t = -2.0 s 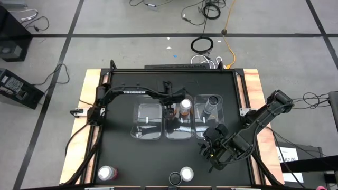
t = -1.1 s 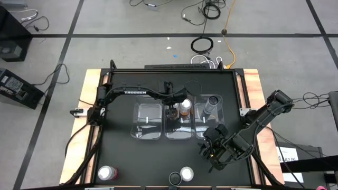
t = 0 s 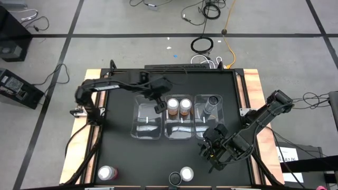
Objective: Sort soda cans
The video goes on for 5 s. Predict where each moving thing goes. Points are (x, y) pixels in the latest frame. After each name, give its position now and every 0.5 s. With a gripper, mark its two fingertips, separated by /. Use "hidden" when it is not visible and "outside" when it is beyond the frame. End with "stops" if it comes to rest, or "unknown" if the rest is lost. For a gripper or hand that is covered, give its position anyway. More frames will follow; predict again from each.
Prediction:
robot's left gripper: (160, 92)/(165, 105) (151, 103)/(158, 116) (147, 120)/(154, 135) (143, 129)/(151, 143) (142, 136)/(147, 153) (141, 145)/(145, 163) (144, 146)/(148, 164) (127, 142)/(135, 157) (109, 150)/(119, 162) (100, 159)/(112, 169) (94, 164)/(108, 170)

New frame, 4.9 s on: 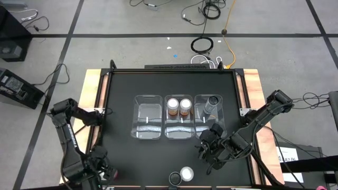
pink can with white top: (108, 173) (108, 173) (108, 173) (108, 173) (108, 173) (108, 173) (108, 173) (105, 168) (107, 151) (115, 132) (128, 116)
robot's left gripper: (94, 164)/(108, 170) (97, 168)/(112, 173) (96, 168)/(110, 174) (98, 169)/(112, 174) (100, 171)/(113, 177) (99, 172)/(111, 178) (99, 172)/(110, 178) (97, 166)/(107, 172) (98, 146)/(109, 152) (105, 130)/(115, 134) (120, 111)/(129, 115)

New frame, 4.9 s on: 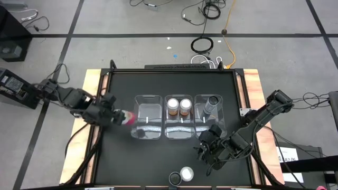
pink can with white top: (125, 117) (137, 113) (150, 109) (155, 107) (156, 107) stops
robot's left gripper: (116, 115)/(125, 118) (136, 102)/(144, 107) (148, 100)/(155, 107) (151, 102)/(159, 108) (152, 98)/(160, 105) (153, 98)/(161, 105) (153, 98)/(161, 105) (153, 97)/(162, 105) (151, 95)/(161, 102) (144, 97)/(152, 107) (131, 122)/(136, 136)
robot's right gripper: (194, 147)/(199, 137) (193, 147)/(198, 138) (193, 148)/(198, 138) (193, 148)/(198, 138) (193, 148)/(198, 138) (193, 148)/(198, 138) (193, 148)/(198, 138) (193, 148)/(198, 138) (193, 148)/(198, 138) (193, 148)/(198, 138) (185, 152)/(189, 141)

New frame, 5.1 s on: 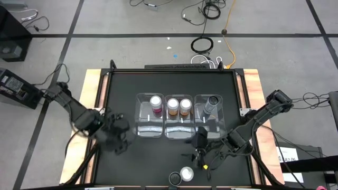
robot's left gripper: (128, 129)/(132, 143) (121, 143)/(122, 159) (123, 142)/(123, 158) (123, 142)/(123, 158) stops
robot's right gripper: (182, 154)/(185, 142) (174, 166)/(173, 151) (171, 180)/(171, 166) (174, 184)/(175, 170) (174, 184)/(175, 171) (175, 186)/(175, 173) (175, 187)/(176, 169) (175, 188)/(176, 169) (173, 189)/(173, 170) (173, 188)/(173, 170) (173, 185)/(173, 168)

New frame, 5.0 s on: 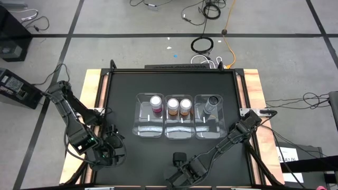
silver can with black top: hidden hidden hidden (180, 139) (187, 134) (198, 127) (206, 120) (204, 114) (202, 108) (201, 105) (201, 105)
robot's left gripper: (124, 140)/(125, 156) (124, 140)/(125, 156) (124, 140)/(125, 156) (126, 138)/(126, 155) (128, 136)/(129, 152) (130, 133)/(131, 149) (131, 131)/(133, 147) stops
robot's right gripper: (173, 185)/(173, 168) (173, 182)/(173, 171) (169, 177)/(169, 165) (171, 153)/(173, 142) (186, 130)/(190, 120) (203, 118)/(209, 110) (204, 119)/(211, 112) (198, 110)/(204, 104) (198, 104)/(204, 98) stops

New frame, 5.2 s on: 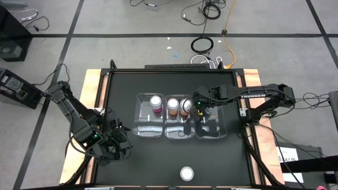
robot's left gripper: (131, 131)/(133, 147) (131, 131)/(133, 147) (131, 131)/(133, 147) (132, 131)/(134, 147) (134, 129)/(136, 146) (139, 133)/(140, 150) (155, 134)/(154, 151) (156, 131)/(156, 148) (156, 131)/(156, 147) (157, 128)/(158, 144) (159, 120)/(161, 135)
robot's right gripper: (197, 105)/(204, 98) (197, 106)/(204, 98) (197, 107)/(205, 97) (201, 101)/(210, 91) (207, 97)/(216, 88) (209, 104)/(215, 94) (212, 112)/(218, 103) (214, 126)/(220, 116) (212, 138)/(218, 127) (211, 128)/(212, 123) (217, 111)/(217, 111)

